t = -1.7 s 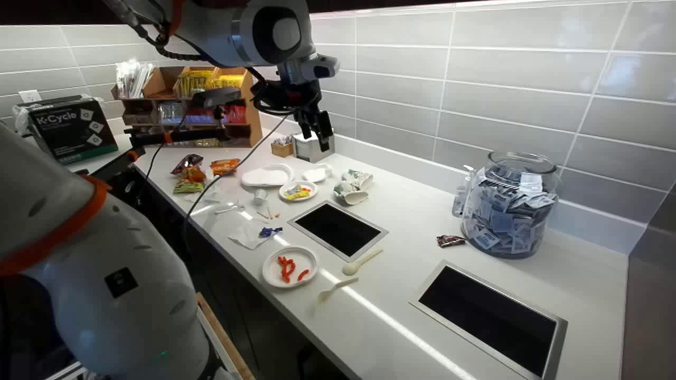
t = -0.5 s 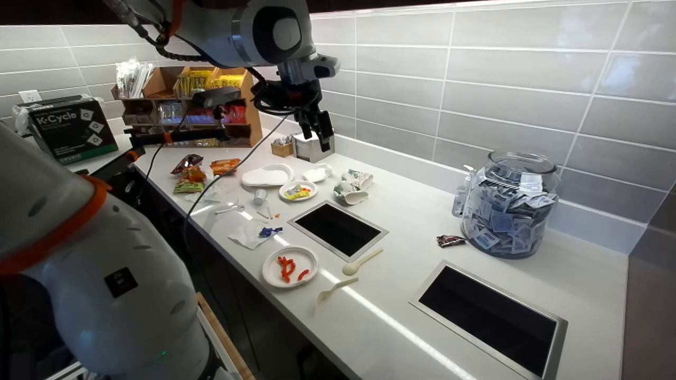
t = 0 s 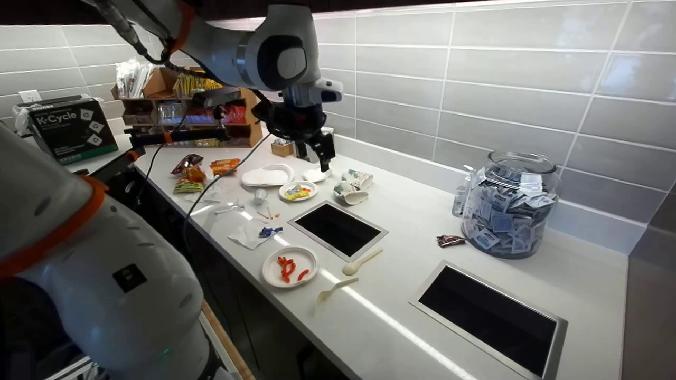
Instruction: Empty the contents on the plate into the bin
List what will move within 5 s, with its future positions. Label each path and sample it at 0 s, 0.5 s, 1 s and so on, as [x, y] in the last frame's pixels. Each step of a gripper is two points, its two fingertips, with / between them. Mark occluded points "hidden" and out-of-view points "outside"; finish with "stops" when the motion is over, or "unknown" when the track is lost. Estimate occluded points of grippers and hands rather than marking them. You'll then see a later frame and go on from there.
red snack sticks: [289, 268] [289, 268] [289, 268] [289, 268] [289, 268] [289, 268] [289, 268] [290, 267] [290, 265] [303, 258] [308, 259]
gripper: [325, 170]/[305, 158] [323, 205]/[298, 193] [319, 215]/[293, 204] [319, 215]/[294, 204] [322, 235]/[296, 222] [320, 248]/[294, 235] [330, 253]/[303, 241] [334, 261]/[308, 249] [337, 266]/[313, 256] [337, 266]/[316, 257] [342, 265]/[316, 254]

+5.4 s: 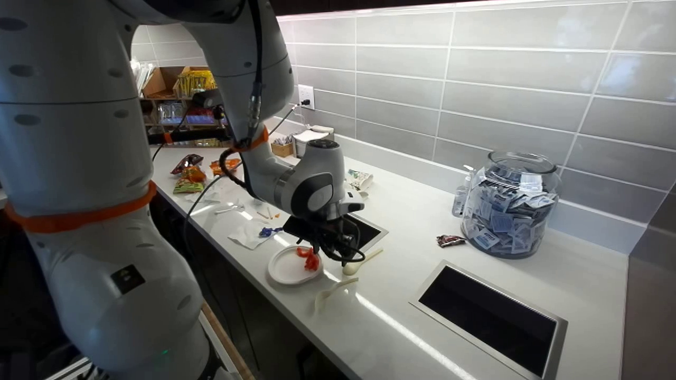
gripper: [343, 263]/[317, 252] [341, 265]/[317, 251] [328, 278]/[305, 260] [325, 283]/[303, 265] [320, 289]/[300, 270] [312, 289]/[301, 277] [312, 288]/[302, 278] [311, 286]/[305, 280] [308, 282]/[307, 281] [308, 281]/[307, 280] [313, 274]/[312, 274]

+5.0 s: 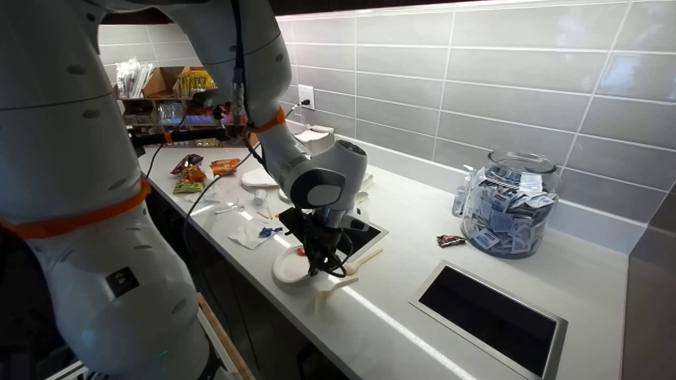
gripper: [313, 274]/[312, 274] [314, 272]/[313, 271] [315, 271]/[314, 271] [316, 269]/[315, 268] [316, 269]/[316, 268] [315, 277]/[314, 275] [322, 286]/[308, 272] [332, 278]/[307, 259] [324, 263]/[303, 245] [317, 250]/[300, 234] [307, 247]/[295, 231]

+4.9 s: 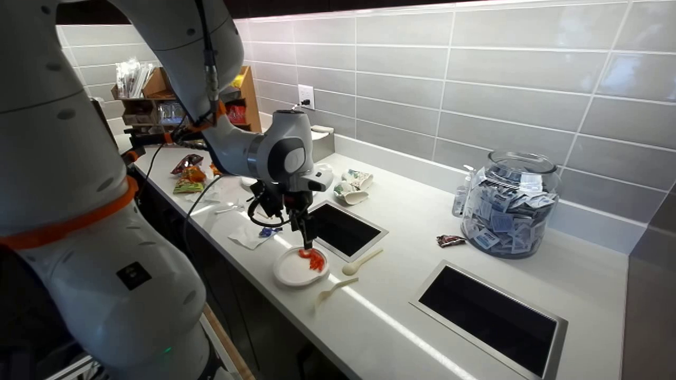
white paper plate: [300, 266] [300, 266] [300, 266] [300, 266] [300, 266] [300, 266] [303, 267] [308, 267] [312, 266] stops
gripper: [308, 247]/[296, 231] [302, 250]/[292, 234] [301, 255]/[291, 240] [300, 256]/[291, 241] [308, 254]/[300, 240] [309, 254]/[302, 242] [309, 253]/[305, 246] stops

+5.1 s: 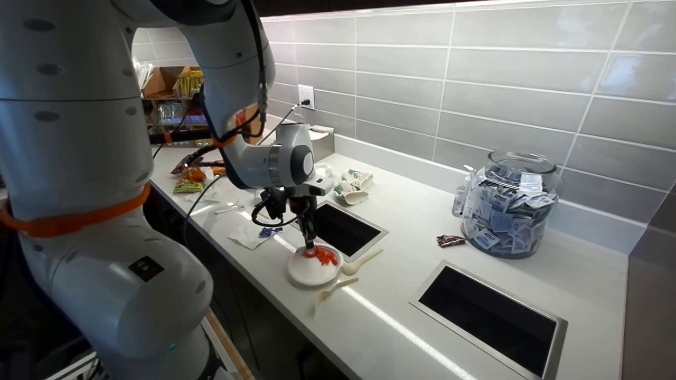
white paper plate: [315, 264] [318, 262] [321, 259] [323, 255] [324, 254] [324, 252] [327, 244] [330, 234] [332, 226] [334, 221] [334, 216]
red snack sticks: [322, 255] [325, 252] [327, 248] [328, 245] [328, 244] [328, 242] [330, 232] [332, 223] [334, 215] [336, 213] [335, 221]
gripper: [310, 247]/[310, 247] [312, 244]/[312, 244] [314, 239]/[314, 239] [315, 235]/[315, 234] [316, 234]/[315, 233] [315, 232]/[315, 232] [316, 225]/[316, 224] [318, 216]/[317, 216] [320, 208]/[320, 208] [322, 204]/[322, 204] [321, 199]/[320, 199]

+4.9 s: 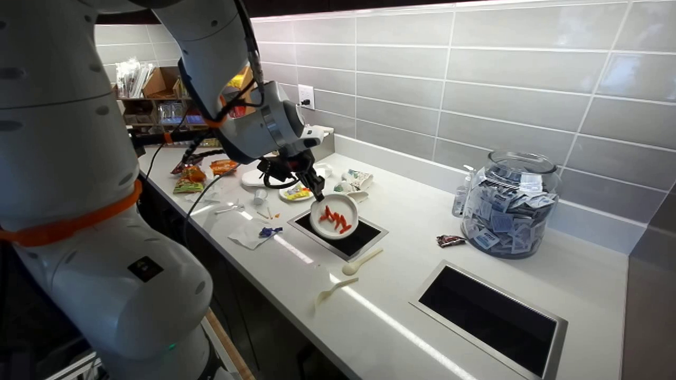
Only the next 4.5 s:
white paper plate: [334, 216] [334, 214] [334, 211] [334, 207] [334, 205] [332, 201] [330, 200] [328, 196] stops
red snack sticks: [335, 220] [336, 225] [336, 221] [336, 217] [336, 216] [333, 213] [331, 211] [329, 207] stops
gripper: [321, 199]/[321, 199] [320, 199]/[320, 199] [320, 195]/[320, 195] [320, 191]/[319, 191] [320, 190]/[319, 190] [319, 187]/[319, 186] [318, 185]/[317, 185] [315, 181]/[314, 181] stops

